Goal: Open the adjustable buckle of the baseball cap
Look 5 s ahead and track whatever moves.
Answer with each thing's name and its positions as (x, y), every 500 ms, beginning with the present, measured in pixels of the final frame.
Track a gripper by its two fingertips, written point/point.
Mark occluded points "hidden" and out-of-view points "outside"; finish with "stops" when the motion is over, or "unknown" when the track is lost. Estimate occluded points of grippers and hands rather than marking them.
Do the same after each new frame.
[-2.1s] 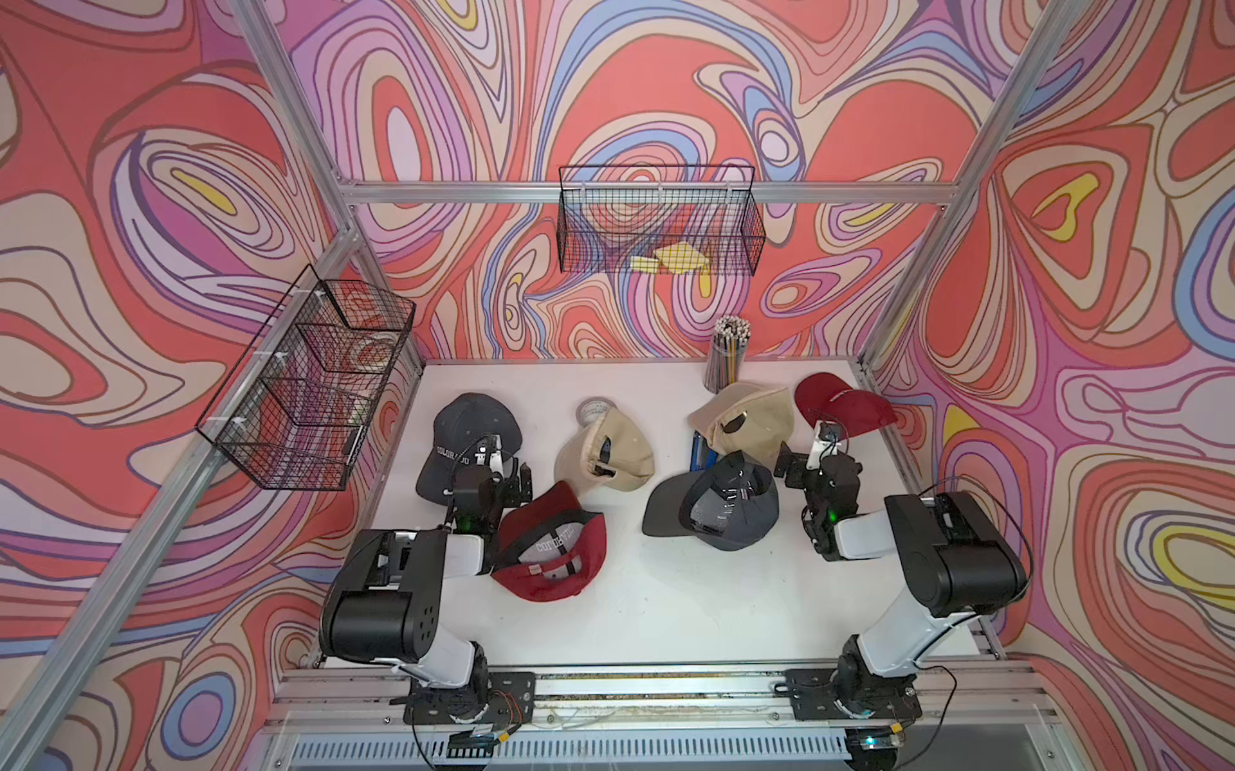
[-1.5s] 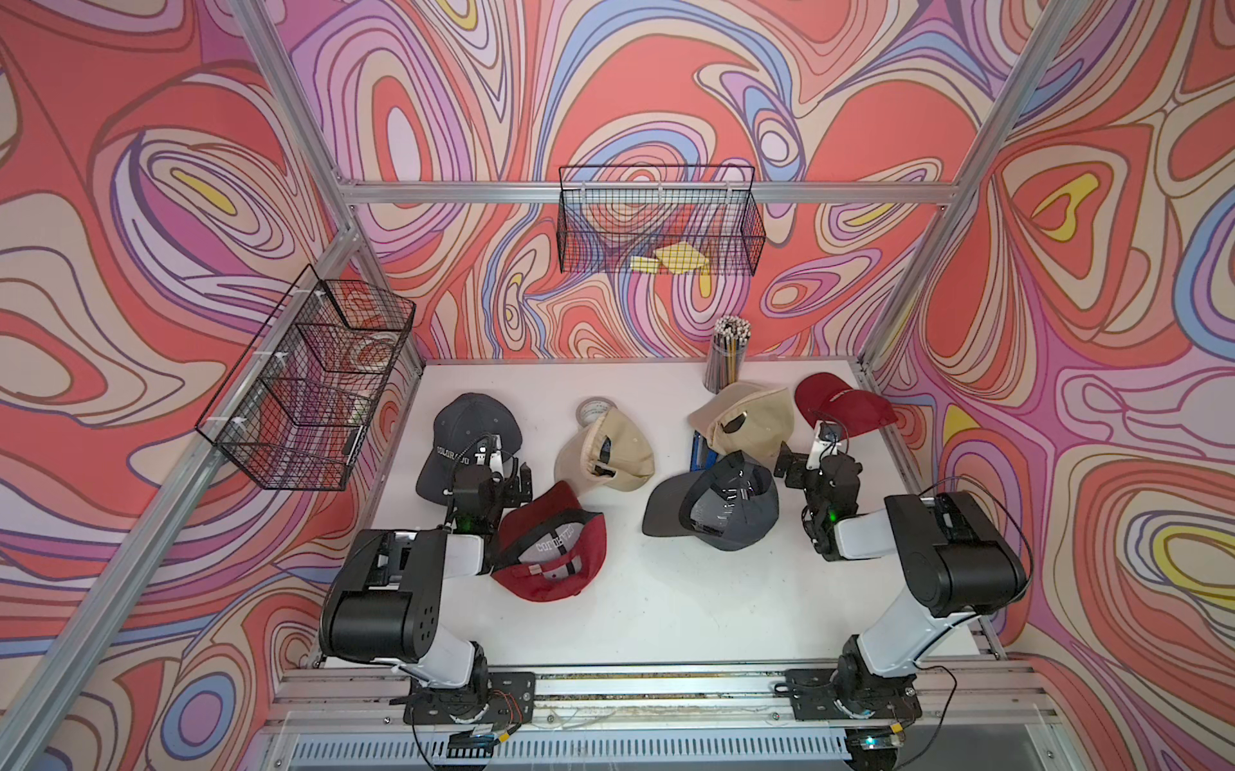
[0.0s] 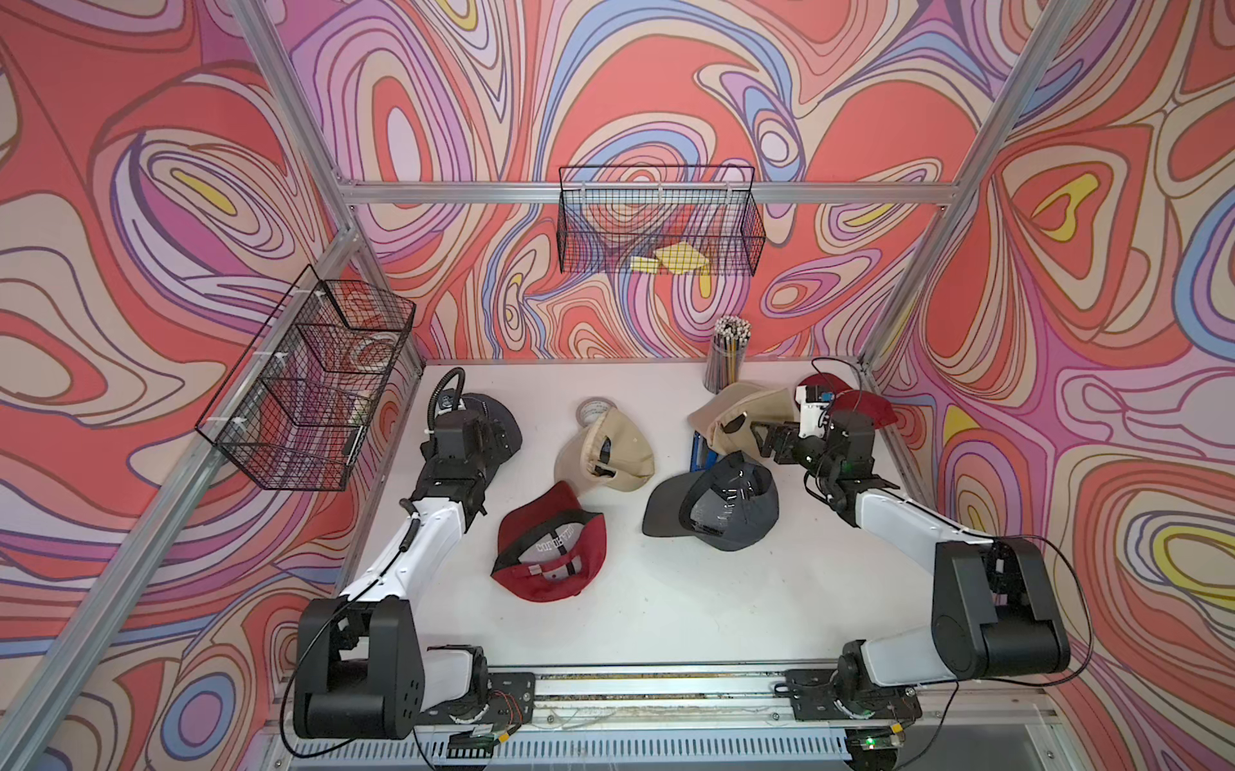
slate grey baseball cap with buckle strap: (471, 441) (474, 445) (474, 446) (469, 443) (514, 413) (551, 416) (586, 414) (622, 410) (633, 418) (636, 433) (640, 450)
robot's left gripper: (446, 442)/(493, 427) (453, 428)/(498, 417) (455, 427)/(487, 421) (471, 423)/(471, 423) (484, 406)/(484, 406) (531, 394)/(531, 394) (563, 391)/(563, 391) (588, 390)/(588, 390) (595, 398)/(595, 398) (590, 399)/(596, 407) (606, 387)/(627, 405)
robot's right gripper: (752, 425)/(782, 424) (737, 428)/(766, 424) (728, 434)/(751, 427) (725, 435)/(746, 427) (712, 429)/(730, 421) (673, 415)/(687, 407) (682, 420)/(696, 419) (692, 416)/(700, 424) (689, 406)/(689, 412) (682, 397)/(683, 397) (672, 375)/(673, 374)

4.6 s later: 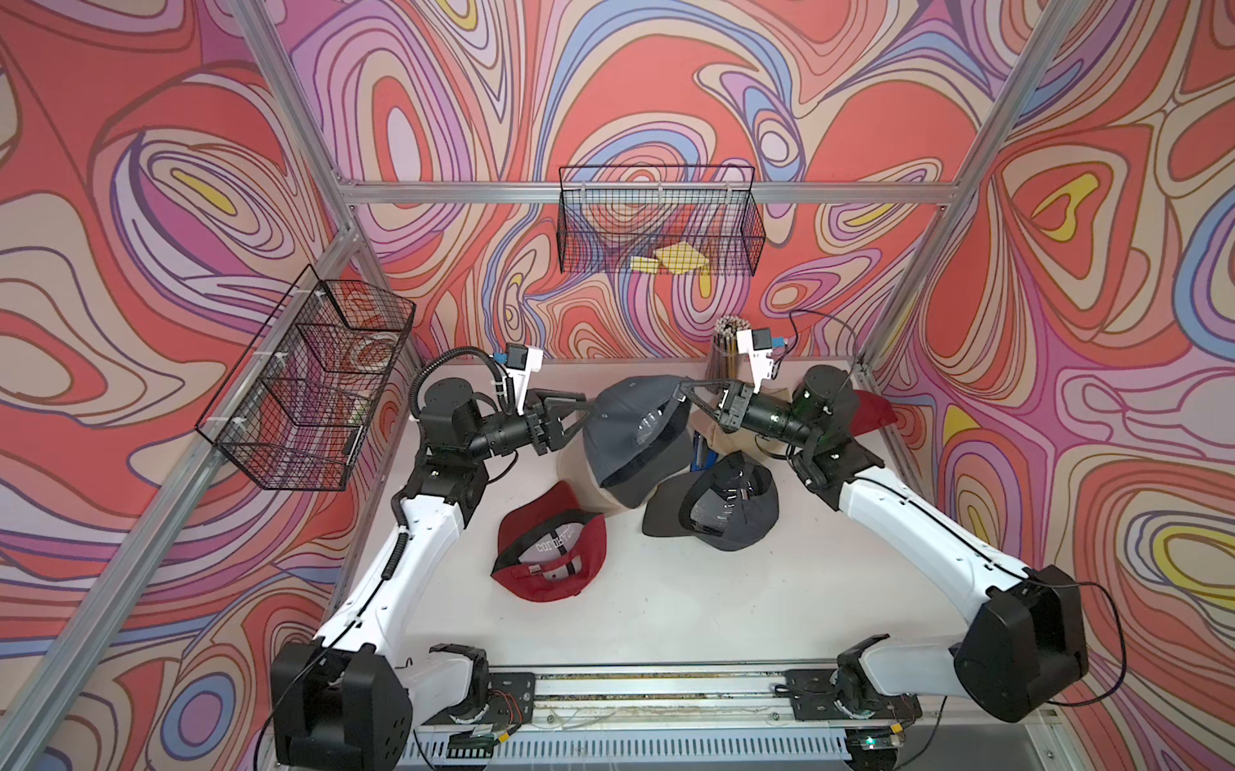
slate grey baseball cap with buckle strap: (637, 436) (640, 454) (658, 461) (649, 470) (643, 470) (641, 466) (639, 463) (641, 465) (643, 468) stops
robot's left gripper: (584, 399)/(595, 409) (614, 377)/(635, 399) (620, 406)/(635, 432) (627, 409)/(641, 436) (640, 422)/(647, 438) (642, 418)/(642, 418) (643, 418)/(643, 418) (649, 426)/(649, 426) stops
robot's right gripper: (682, 386)/(683, 386) (670, 387)/(671, 386) (668, 417)/(669, 416) (666, 423)/(666, 421) (662, 427)/(662, 426) (663, 415)/(671, 402) (671, 405)/(681, 393) (662, 412)/(669, 402) (660, 416)/(663, 413) (662, 417)/(662, 417) (666, 424)/(666, 424)

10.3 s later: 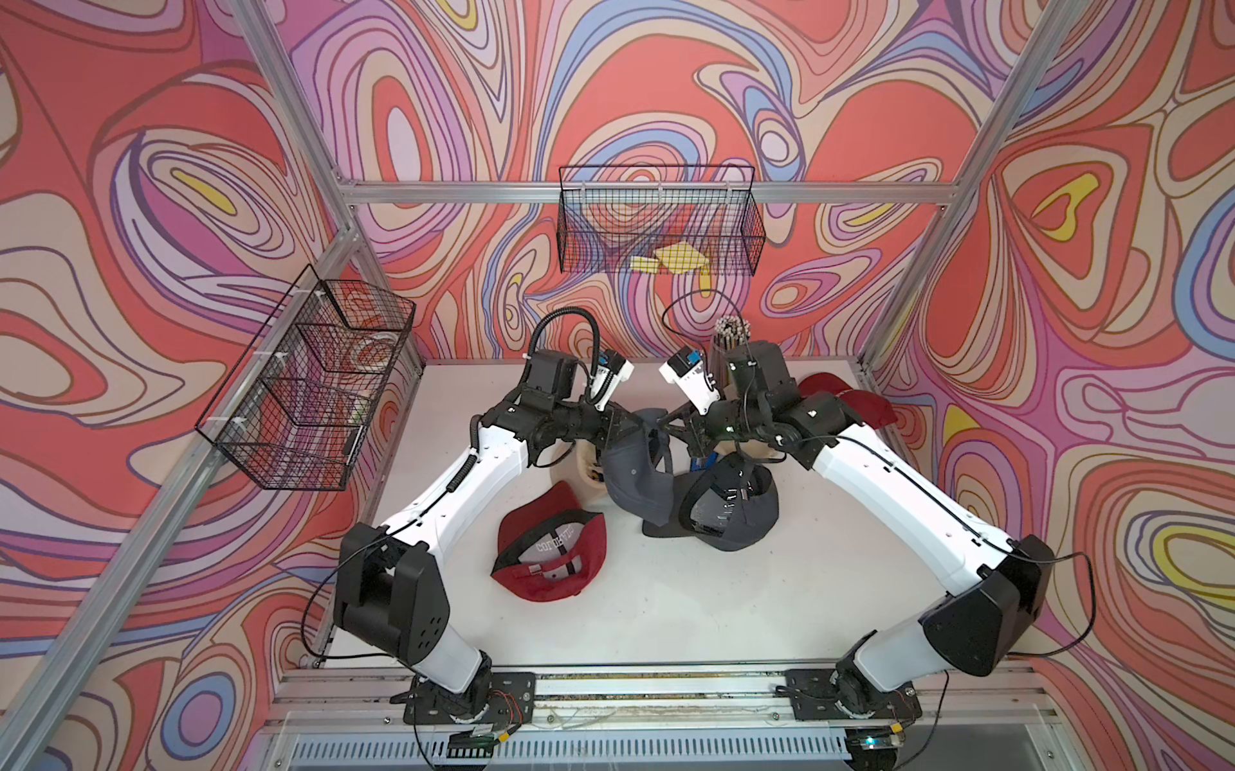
robot's right gripper: (660, 426)/(660, 426) (668, 408)/(680, 398) (670, 408)/(676, 394) (672, 419)/(677, 401) (666, 426)/(670, 406) (664, 425)/(668, 406) (659, 430)/(663, 414) (654, 437)/(656, 422) (657, 435)/(659, 422) (659, 431)/(659, 431) (648, 449)/(648, 449)

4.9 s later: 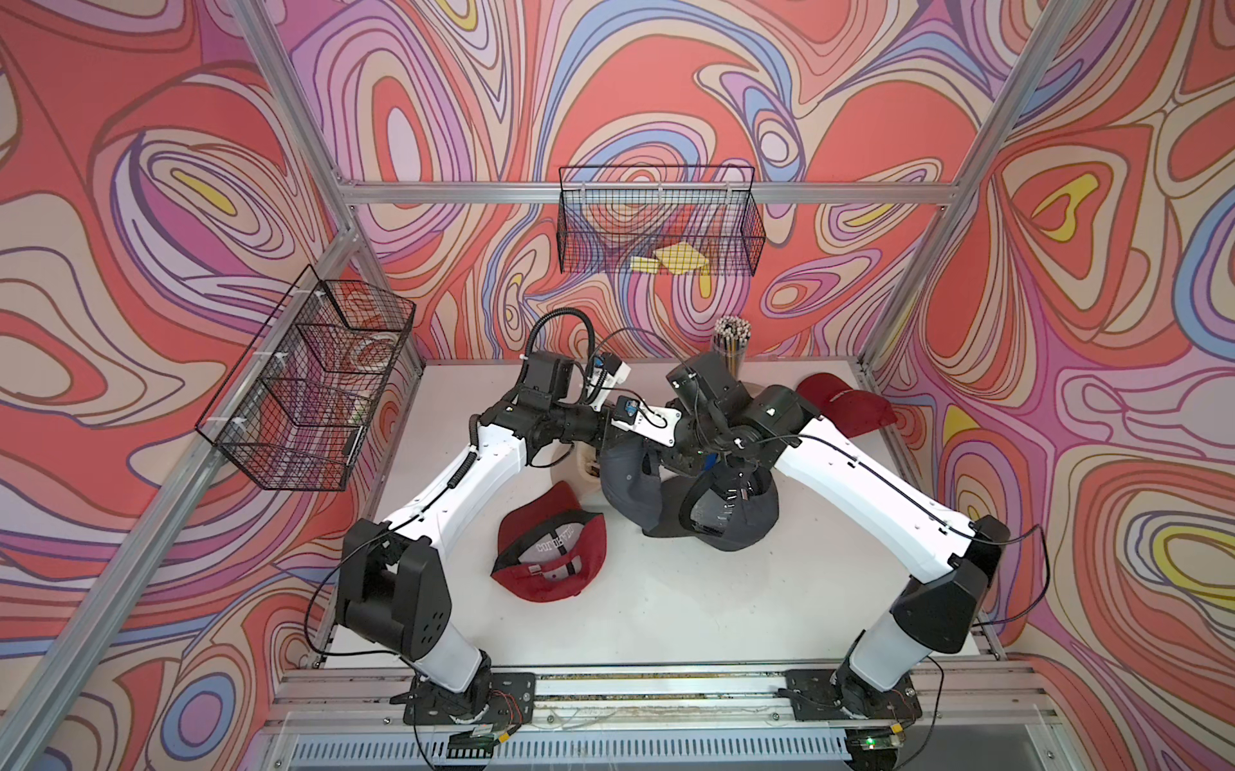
robot's right gripper: (652, 446)/(652, 446) (644, 469)/(648, 452) (679, 419)/(696, 398) (661, 443)/(673, 427) (657, 447)/(665, 434) (655, 448)/(658, 442) (654, 444)/(654, 443) (653, 444)/(653, 444) (650, 446)/(650, 446) stops

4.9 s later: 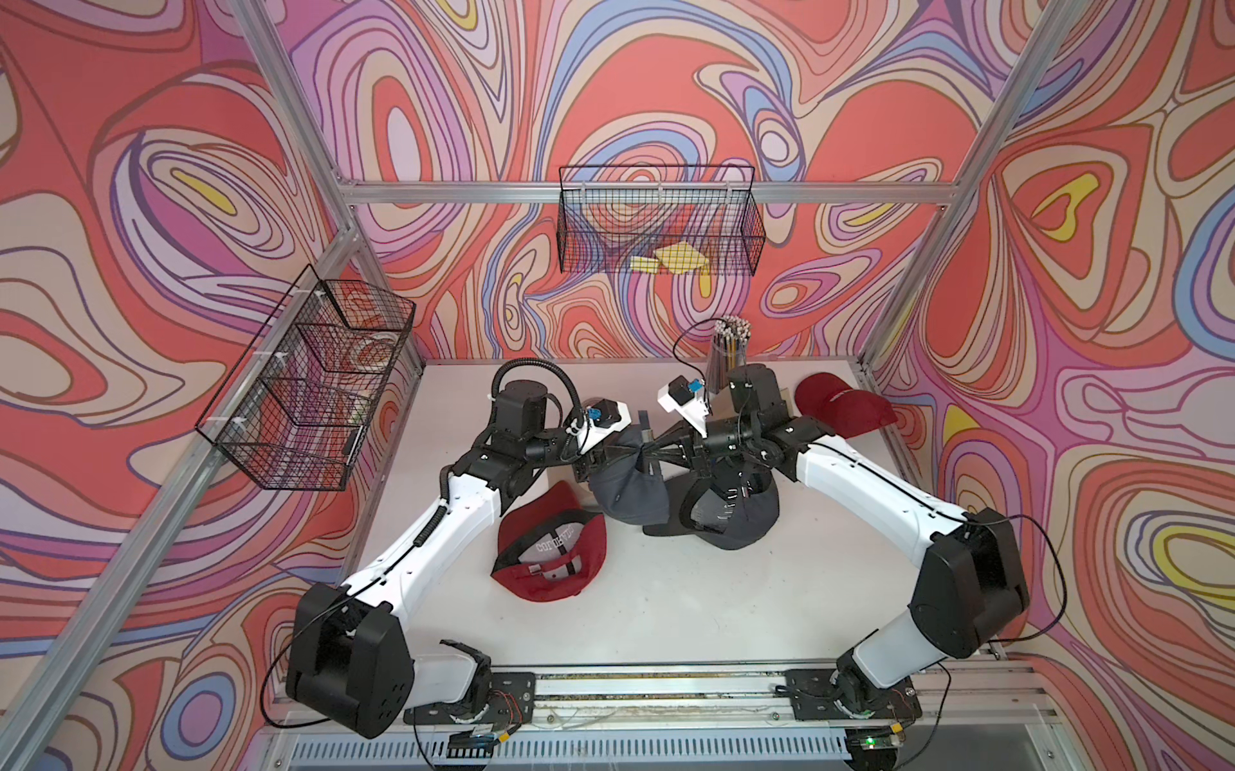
slate grey baseball cap with buckle strap: (627, 476) (629, 477) (631, 478) (634, 472) (634, 465) (619, 449) (580, 421) (525, 406) (509, 433) (492, 459) (484, 479)
robot's left gripper: (629, 428)/(635, 449) (633, 430)/(639, 448) (647, 444)/(647, 444) (651, 433)/(651, 433) (640, 414)/(640, 414) (621, 395)/(621, 395) (576, 365)/(576, 365) (512, 348)/(512, 348) (488, 363)/(499, 364) (514, 381)/(536, 383) (584, 411)/(605, 418)
robot's right gripper: (645, 452)/(645, 452) (645, 454)/(645, 454) (644, 453)/(644, 452) (645, 444)/(645, 444) (646, 441)/(646, 441) (646, 457)/(650, 443) (660, 444)/(686, 421) (658, 457)/(683, 438) (657, 462)/(680, 442) (658, 463)/(682, 445) (659, 466)/(684, 451)

